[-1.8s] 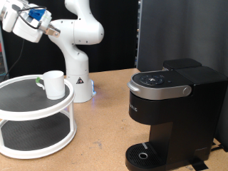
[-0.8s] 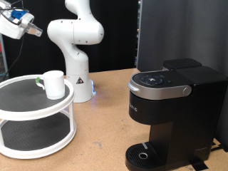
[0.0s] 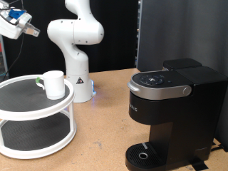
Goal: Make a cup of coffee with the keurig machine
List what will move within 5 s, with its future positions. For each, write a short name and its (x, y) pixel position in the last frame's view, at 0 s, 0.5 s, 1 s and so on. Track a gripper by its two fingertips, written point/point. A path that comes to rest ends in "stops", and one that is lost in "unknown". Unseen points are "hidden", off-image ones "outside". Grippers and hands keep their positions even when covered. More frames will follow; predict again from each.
gripper: (39, 33)/(39, 33) (39, 37)/(39, 37) (36, 45)/(36, 45) (33, 54)/(33, 54) (32, 61)/(33, 61) (32, 71)/(36, 65) (32, 80)/(39, 71) (36, 84)/(42, 75) (38, 85)/(44, 76) (39, 84)/(44, 77) (42, 81)/(42, 80)

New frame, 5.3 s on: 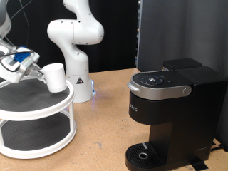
white mug with green-taped handle: (54, 78) (53, 67) (63, 76) (82, 84) (93, 88) (95, 92) (97, 96) (99, 104) (102, 113) (106, 119) (111, 123)
gripper: (42, 80)/(42, 79) (42, 70)/(43, 70) (42, 66)/(43, 65) (58, 75)/(58, 75) (76, 82)/(77, 81) (85, 84)/(86, 83) (85, 86)/(86, 85) (86, 94)/(87, 93) (89, 102)/(89, 101) (92, 109)/(92, 108) (96, 115)/(97, 114)

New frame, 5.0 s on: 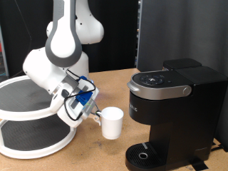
white mug with green-taped handle: (111, 123) (116, 125) (122, 129) (127, 132) (131, 132) (135, 133) (138, 137) (140, 143) (140, 145) stops
gripper: (96, 115)/(97, 114) (101, 117)/(101, 116) (106, 120)/(107, 119) (111, 124)/(112, 123) (117, 125)/(117, 124) (120, 126)/(121, 125) (124, 126)/(124, 125) (127, 131)/(127, 130) (128, 137)/(128, 135) (128, 141)/(130, 135) (127, 139)/(130, 125)

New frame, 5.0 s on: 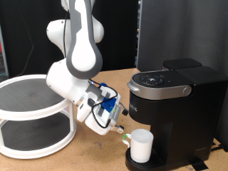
gripper: (127, 139)/(130, 125) (122, 125)/(125, 110) (116, 110)/(120, 96) (115, 100)/(116, 86) (111, 79)/(113, 66) (108, 54)/(111, 43) (108, 48)/(111, 38) (116, 46)/(119, 36) (130, 48)/(132, 40) (140, 55)/(136, 47) (141, 60)/(131, 56)

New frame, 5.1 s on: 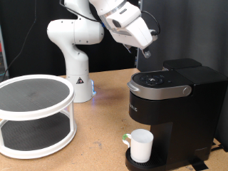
gripper: (143, 59)/(131, 56) (143, 59)/(129, 55) (146, 57)/(131, 52) (156, 55)/(140, 50) (164, 57)/(147, 52) (166, 61)/(148, 55) (161, 70)/(147, 63) (157, 77)/(152, 75) (151, 78)/(151, 78) (149, 77)/(149, 77) (148, 77)/(148, 77)

